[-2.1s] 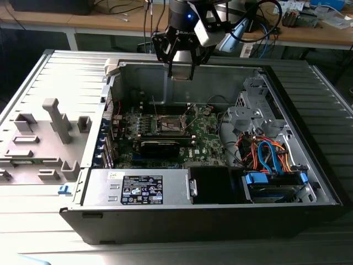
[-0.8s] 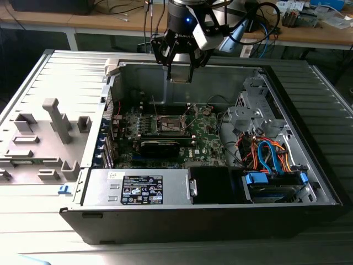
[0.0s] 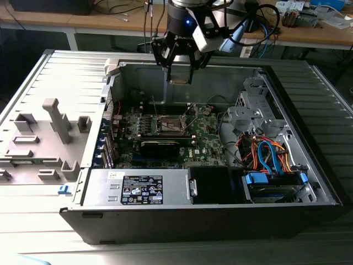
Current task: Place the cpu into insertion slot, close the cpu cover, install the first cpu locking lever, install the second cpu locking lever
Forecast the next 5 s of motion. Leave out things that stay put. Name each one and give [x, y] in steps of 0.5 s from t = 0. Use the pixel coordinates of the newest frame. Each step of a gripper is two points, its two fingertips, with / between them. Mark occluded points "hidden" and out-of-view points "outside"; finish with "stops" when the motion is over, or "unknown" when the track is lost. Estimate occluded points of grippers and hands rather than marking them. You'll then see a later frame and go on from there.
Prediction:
silver cpu chip: [180, 78] [180, 79] [180, 79] [180, 80] [180, 81] [179, 82] [179, 83] [179, 84] [179, 85] [179, 86] [179, 88]
gripper: [188, 81]/[170, 80] [188, 81]/[170, 80] [188, 82]/[170, 81] [188, 82]/[170, 81] [188, 83]/[170, 82] [188, 84]/[170, 83] [188, 85]/[170, 84] [188, 86]/[170, 85] [188, 87]/[169, 86] [188, 88]/[169, 87] [188, 90]/[169, 89]

